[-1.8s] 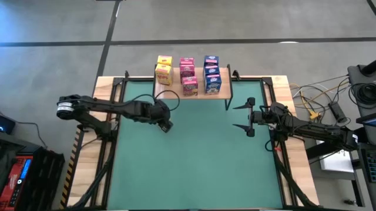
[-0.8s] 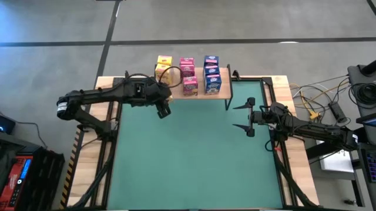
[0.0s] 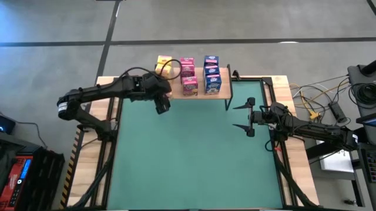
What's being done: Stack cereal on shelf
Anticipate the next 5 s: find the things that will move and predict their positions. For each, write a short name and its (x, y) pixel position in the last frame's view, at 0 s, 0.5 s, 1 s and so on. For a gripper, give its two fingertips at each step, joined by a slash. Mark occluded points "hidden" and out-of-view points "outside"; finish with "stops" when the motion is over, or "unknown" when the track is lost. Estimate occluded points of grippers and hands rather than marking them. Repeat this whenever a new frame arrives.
robot's left gripper: (165, 88)/(168, 96) (166, 87)/(168, 94) (166, 83)/(167, 91) (168, 84)/(168, 93) (167, 83)/(167, 91) (167, 80)/(167, 88) (165, 78)/(166, 86) (163, 75)/(164, 84) (164, 74)/(166, 83) (165, 71)/(168, 79) (161, 68)/(165, 76)

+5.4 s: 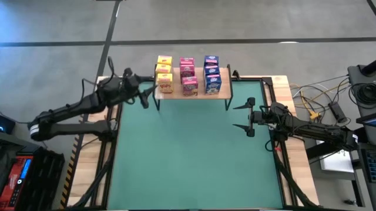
robot's left gripper: (154, 75)/(158, 83) (143, 88)/(147, 94) (136, 93)/(140, 100) (139, 96)/(143, 102) (142, 98)/(146, 104) stops
robot's right gripper: (233, 122)/(234, 107) (233, 122)/(234, 107) (233, 122)/(234, 107) (233, 123)/(233, 108) (233, 123)/(233, 108) (233, 123)/(233, 108) (233, 123)/(233, 108) (233, 123)/(233, 108) (237, 121)/(239, 105) (243, 119)/(247, 103) (244, 119)/(248, 103)

